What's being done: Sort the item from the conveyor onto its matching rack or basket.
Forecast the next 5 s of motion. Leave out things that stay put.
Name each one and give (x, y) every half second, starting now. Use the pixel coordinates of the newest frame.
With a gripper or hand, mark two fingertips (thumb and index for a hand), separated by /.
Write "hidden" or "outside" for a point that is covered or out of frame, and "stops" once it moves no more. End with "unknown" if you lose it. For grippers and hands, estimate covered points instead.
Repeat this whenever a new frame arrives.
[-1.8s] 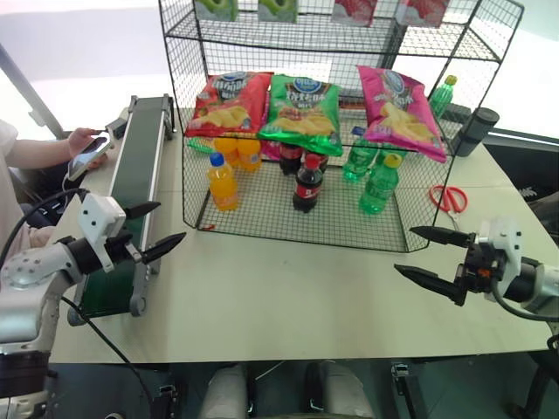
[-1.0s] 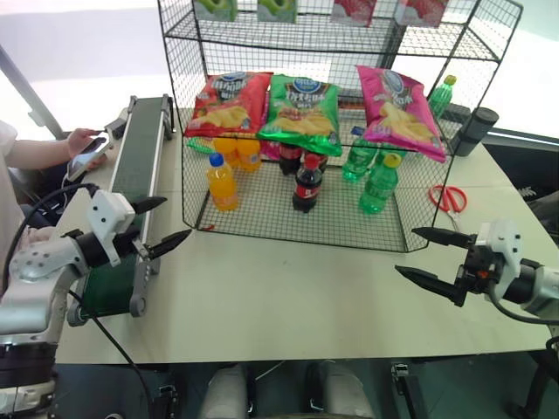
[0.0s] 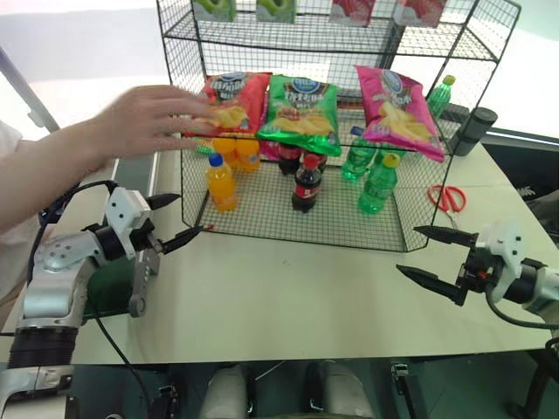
pink chip bag: (399, 113) (399, 113) (314, 129) (122, 86) (112, 44) (151, 108) (150, 114) (141, 131) (138, 152) (132, 176) (127, 203)
left gripper: (182, 196)/(204, 227) (182, 196)/(204, 227) (185, 192)/(207, 222) (187, 192)/(209, 222) (190, 203)/(211, 233) (190, 211)/(211, 242) (187, 214)/(210, 243) (174, 206)/(199, 236) (125, 219)/(159, 249) (91, 226)/(127, 256) (90, 225)/(122, 255)
right gripper: (413, 229)/(396, 265) (413, 230)/(396, 267) (410, 230)/(392, 267) (405, 230)/(387, 267) (401, 230)/(383, 267) (395, 230)/(381, 268) (390, 227)/(377, 266) (383, 228)/(372, 266) (341, 221)/(333, 260) (317, 220)/(312, 260) (316, 224)/(311, 263)
hand on the left: (197, 144)/(217, 127) (381, 88)/(390, 67) (316, 89)/(334, 80) (77, 47)/(115, 28) (78, 31)/(85, 13) (165, 115)/(169, 103) (176, 124)/(181, 112) (37, 192)/(43, 184) (50, 213)/(47, 223) (55, 222)/(49, 237) (54, 223)/(48, 238)

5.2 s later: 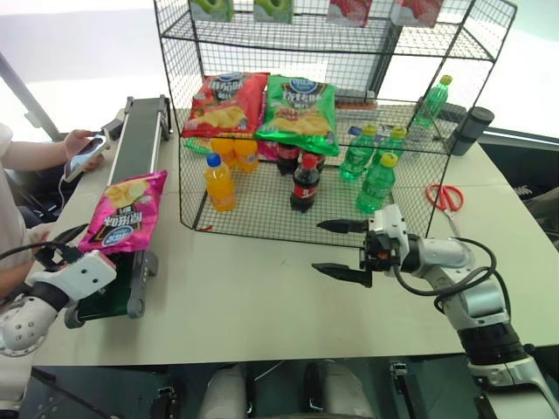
pink chip bag: (125, 214) (116, 208) (103, 194) (188, 236) (253, 236) (269, 241) (281, 240) (409, 140) (405, 129) (399, 115) (402, 108)
left gripper: (89, 224)/(121, 255) (95, 218)/(113, 236) (98, 209)/(102, 216) (179, 244)/(187, 257) (239, 245)/(245, 253) (255, 250)/(260, 257) (243, 240)/(249, 249) (240, 213)/(255, 238) (260, 192)/(282, 216) (272, 177)/(300, 202) (274, 172)/(307, 198)
right gripper: (316, 225)/(311, 264) (319, 226)/(313, 266) (321, 227)/(314, 267) (319, 237)/(323, 272) (313, 242)/(317, 273) (303, 251)/(304, 291) (308, 258)/(306, 266) (403, 179)/(397, 186) (422, 147)/(423, 145) (428, 122)/(434, 114) (425, 119)/(438, 106)

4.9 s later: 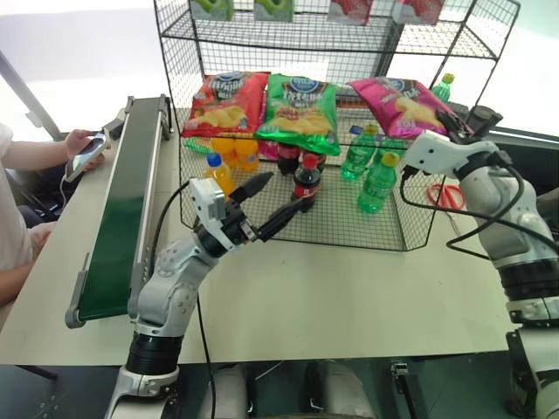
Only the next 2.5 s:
pink chip bag: (404, 108) (397, 108) (388, 113) (393, 111) (397, 112) (400, 114)
left gripper: (273, 173)/(306, 199) (276, 169)/(311, 196) (284, 173)/(314, 202) (285, 175)/(314, 203) (274, 183)/(303, 213) (263, 190)/(291, 222)
right gripper: (429, 119)/(435, 111) (409, 121)/(450, 86) (376, 151)/(414, 110) (388, 143)/(398, 132) (382, 150)/(404, 125) (376, 157)/(410, 118)

